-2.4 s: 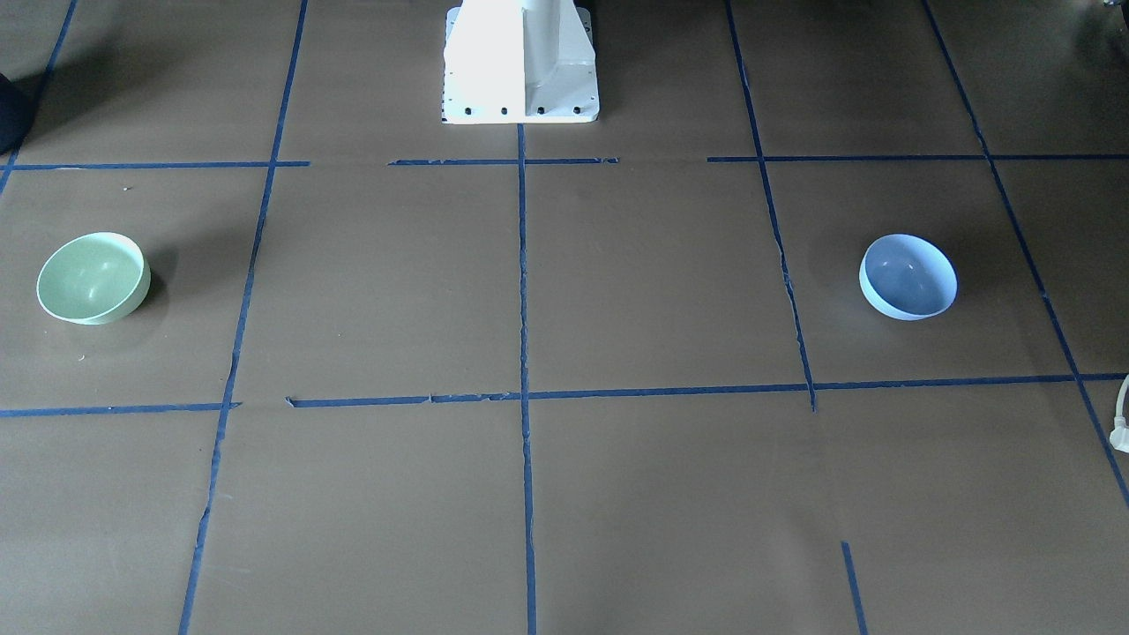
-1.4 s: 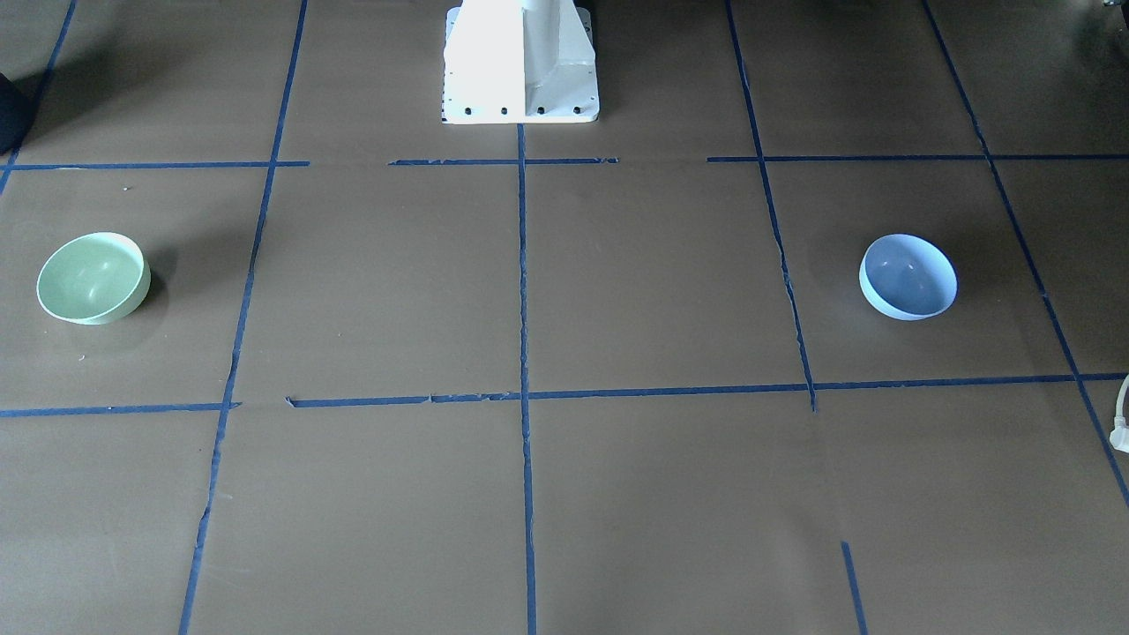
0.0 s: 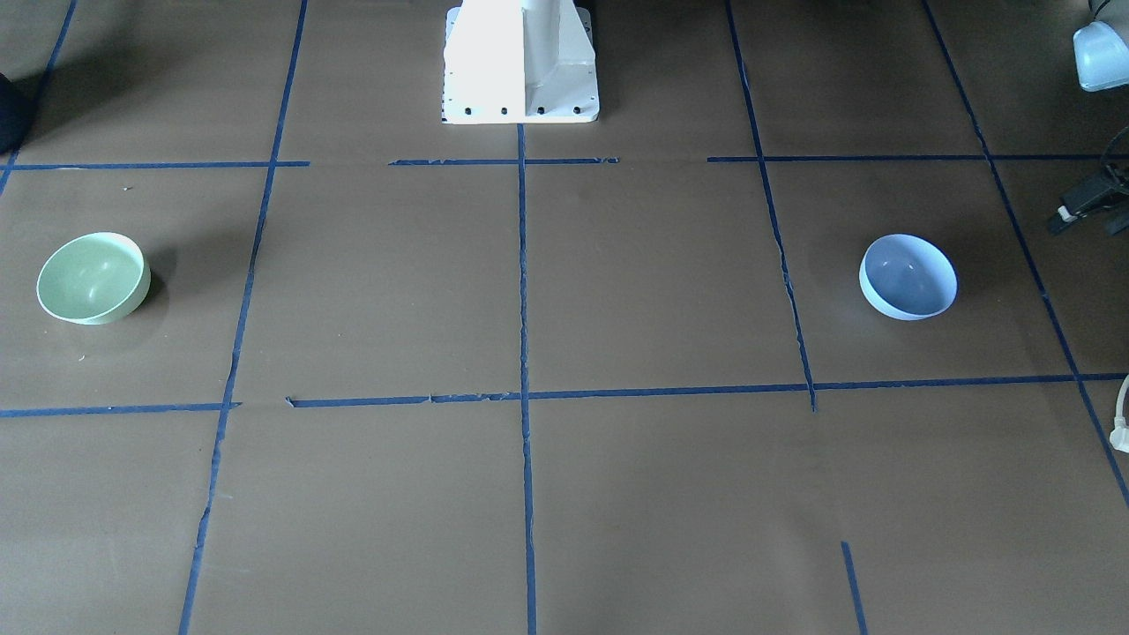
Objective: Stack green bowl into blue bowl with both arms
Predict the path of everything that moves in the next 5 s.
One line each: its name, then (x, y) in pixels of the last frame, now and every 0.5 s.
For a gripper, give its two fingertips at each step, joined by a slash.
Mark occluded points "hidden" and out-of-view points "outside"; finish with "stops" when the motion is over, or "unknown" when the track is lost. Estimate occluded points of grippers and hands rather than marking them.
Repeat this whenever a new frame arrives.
blue bowl: (909, 277) (909, 277) (905, 275) (894, 270) (884, 264) (790, 267) (614, 278) (528, 273) (512, 271) stops
robot's left gripper: (1102, 230)/(1049, 230) (1021, 266)/(970, 269) (973, 281)/(925, 282) (945, 283)/(922, 284) (918, 272)/(916, 272) (852, 279)/(850, 280) (658, 281)/(656, 282) (549, 263)/(547, 264) (559, 267)/(555, 268) (598, 268)/(556, 275) (686, 244)/(628, 254)

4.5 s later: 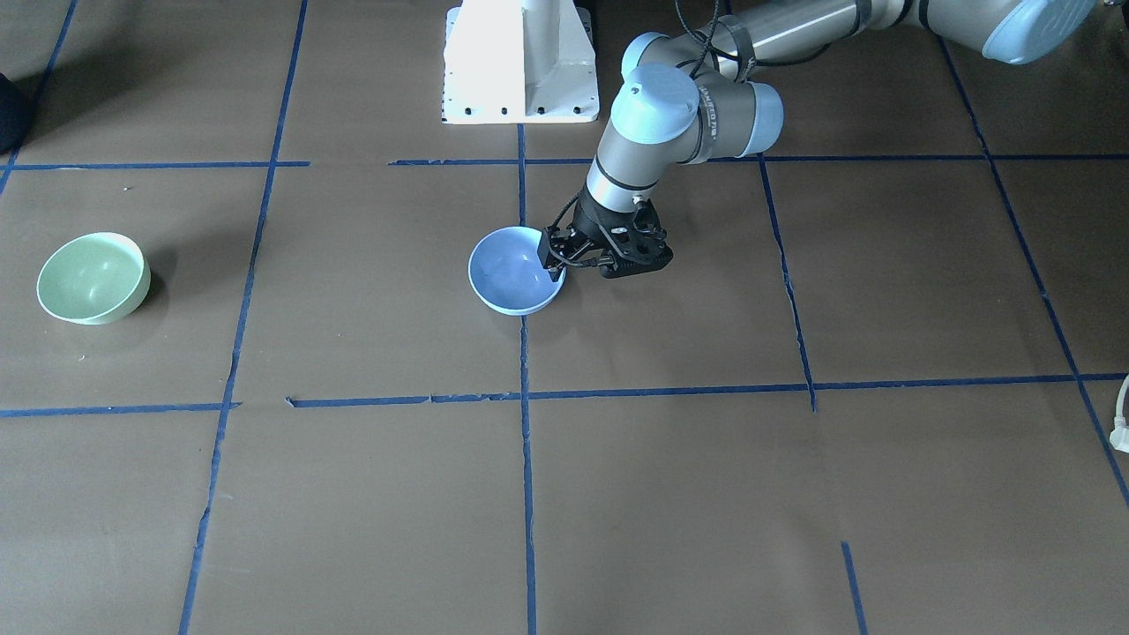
green bowl: (93, 279) (93, 279) (93, 279) (93, 279) (93, 279) (93, 279) (101, 276) (132, 274) (230, 276) (385, 256) (499, 241)
robot's left gripper: (597, 268)/(556, 275) (686, 245)/(628, 254) (769, 222)/(708, 226) (815, 224)/(756, 233) (849, 229)/(790, 241) (862, 232)/(802, 243) (865, 233)/(806, 244) (875, 234)/(816, 246) (967, 244)/(901, 250) (1080, 261)/(1007, 261) (1123, 271)/(1048, 269)
robot's right gripper: outside outside outside outside (57, 281)/(2, 279) (72, 282)/(20, 280) (63, 285)/(54, 285) (89, 277)/(86, 277) (201, 289)/(199, 290) (373, 273)/(371, 274) (475, 241)/(473, 242)

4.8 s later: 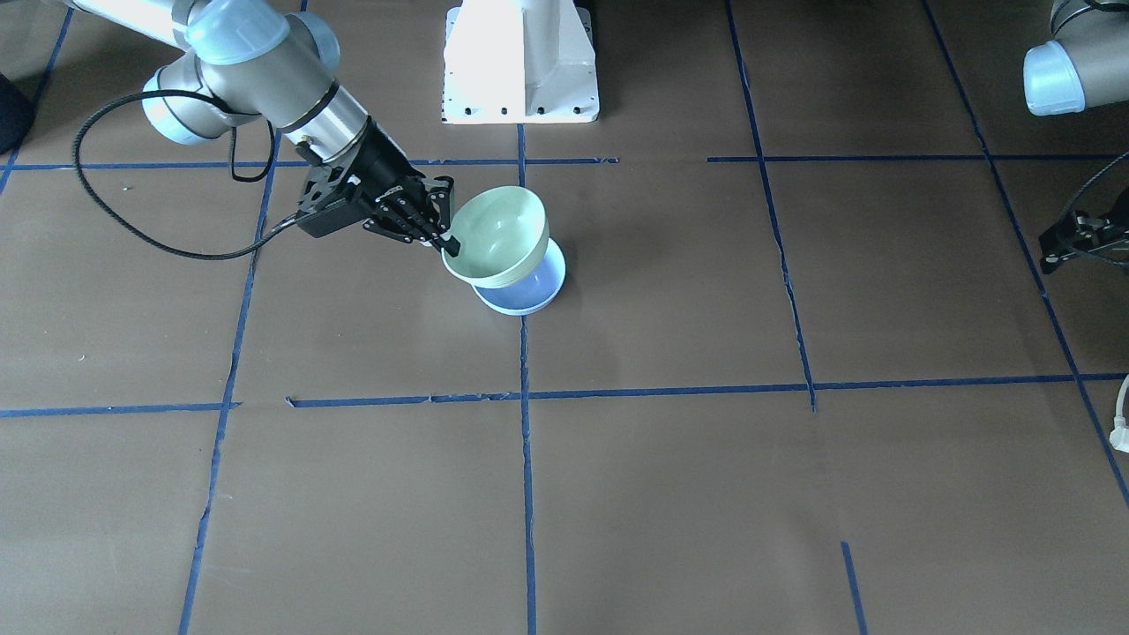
green bowl: (496, 236) (502, 246) (508, 256) (514, 265) stops
robot's left gripper: (1116, 269)/(1042, 267) (1124, 272)/(1050, 270) (1124, 273)/(1050, 271) (1125, 274)/(1050, 272) outside/(1068, 271) outside outside outside stops
robot's right gripper: (449, 251)/(447, 251) (483, 239)/(481, 239) (477, 246)/(472, 247) (485, 248)/(445, 258) (447, 263)/(388, 274) (239, 290)/(168, 306) (7, 287)/outside outside outside outside outside

